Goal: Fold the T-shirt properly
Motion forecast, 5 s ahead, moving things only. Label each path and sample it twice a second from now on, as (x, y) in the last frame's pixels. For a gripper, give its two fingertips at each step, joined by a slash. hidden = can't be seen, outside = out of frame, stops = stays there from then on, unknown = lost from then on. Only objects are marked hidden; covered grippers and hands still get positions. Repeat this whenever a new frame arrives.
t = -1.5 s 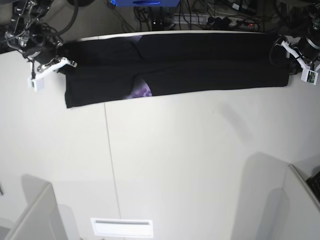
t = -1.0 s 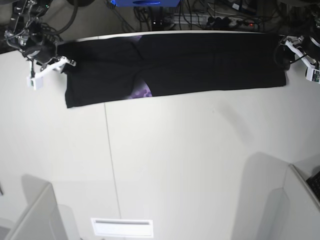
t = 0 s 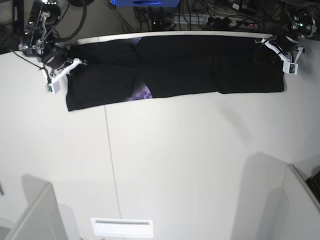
black T-shirt with sun print: (171, 68) (172, 78) (172, 89) (173, 91) (173, 91) (173, 91) (181, 91) (191, 90) (188, 90) (179, 90) (174, 91)
robot's left gripper: (268, 64)/(267, 64) (270, 83)/(270, 83) (298, 99)/(298, 99) (308, 78)/(287, 82) (287, 79)/(266, 83) (277, 79)/(276, 79) (289, 83)/(288, 83) (299, 85)/(297, 85) (270, 88)/(268, 88) (243, 84)/(241, 83) (221, 86)/(219, 85)
robot's right gripper: (76, 77)/(76, 77) (75, 101)/(75, 101) (74, 113)/(73, 113) (79, 107)/(79, 107) (81, 100)/(81, 100) (81, 99)/(81, 99) (81, 97)/(81, 97) stops

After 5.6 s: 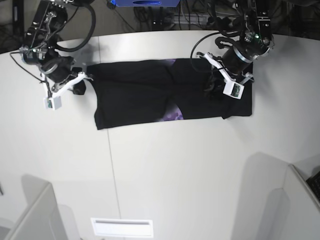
black T-shirt with sun print: (171, 91) (170, 91) (170, 91) (170, 91) (170, 91) (170, 91) (170, 91) (170, 91) (171, 91) (169, 92) (162, 96)
robot's left gripper: (205, 90)/(203, 90) (200, 92)/(198, 91) (200, 89)/(198, 88) (200, 89)/(198, 88) (183, 96)/(165, 86) (189, 91)/(184, 88) (286, 81)/(286, 81) (304, 65)/(304, 65) (289, 79)/(289, 79) (260, 88)/(260, 88) (237, 97)/(237, 97)
robot's right gripper: (81, 97)/(81, 97) (81, 97)/(81, 97) (81, 97)/(81, 97) (81, 97)/(81, 97) (81, 97)/(81, 97) (81, 97)/(81, 97) (99, 110)/(81, 105) (105, 109)/(89, 102) (124, 104)/(108, 100) (116, 105)/(115, 104) (107, 111)/(105, 111)

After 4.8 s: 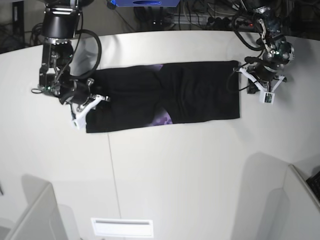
black T-shirt with sun print: (161, 95) (163, 97) (169, 100) (179, 100) (189, 100) (197, 100) (197, 98) (197, 97) (197, 97) (199, 96) (201, 95)
robot's left gripper: (244, 93)/(244, 93) (232, 100)/(232, 100) (228, 102)/(228, 102) (228, 102)/(227, 102) (228, 102)/(227, 102) (228, 100)/(228, 100) (229, 99)/(228, 99) (247, 89)/(247, 89) (299, 50)/(299, 50) (305, 46)/(305, 46) (303, 43)/(302, 43)
robot's right gripper: (107, 108)/(106, 108) (114, 116)/(112, 116) (129, 122)/(127, 122) (168, 117)/(166, 118) (184, 121)/(182, 122) (205, 113)/(203, 114) (208, 110)/(206, 110) (204, 106)/(203, 107) (213, 104)/(195, 108) (230, 98)/(213, 105) (247, 88)/(231, 100)

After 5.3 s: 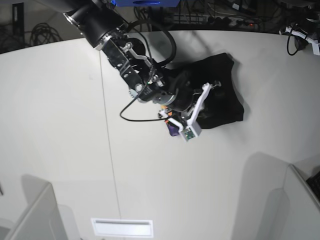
black T-shirt with sun print: (201, 95) (201, 95) (201, 95) (201, 95) (201, 95) (202, 94) (187, 85) (175, 80) (165, 79) (160, 78) (158, 77)
robot's left gripper: (298, 50)/(298, 50) (290, 76)/(272, 78) (246, 95)/(226, 93) (237, 95)/(219, 97) (231, 96)/(214, 98) (224, 94)/(221, 94) (202, 96)/(199, 93) (188, 101)/(186, 97) (166, 102)/(166, 98) (156, 100)/(156, 95) (152, 101)/(153, 97)
robot's right gripper: (212, 116)/(212, 117) (145, 117)/(145, 117) (136, 106)/(136, 106) (134, 102)/(134, 102) (134, 102)/(134, 102) (104, 107)/(104, 107) (63, 95)/(63, 95) (48, 82)/(48, 82) (48, 67)/(48, 67) (52, 64)/(52, 64) (52, 64)/(52, 64)

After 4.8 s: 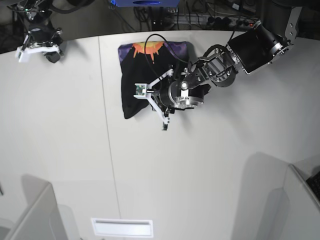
robot's left gripper: (152, 101)/(152, 97) (152, 102)/(152, 98) (148, 133)/(150, 103) (171, 137)/(170, 135) (187, 85)/(187, 85) (198, 49)/(198, 49) (211, 15)/(211, 15) outside outside (197, 0)/(197, 0) (202, 7)/(202, 6)
robot's right gripper: (52, 64)/(52, 64) (52, 64)/(52, 64) (53, 65)/(53, 64) (57, 65)/(57, 65) (61, 46)/(61, 46) (61, 20)/(61, 20) outside outside outside outside outside

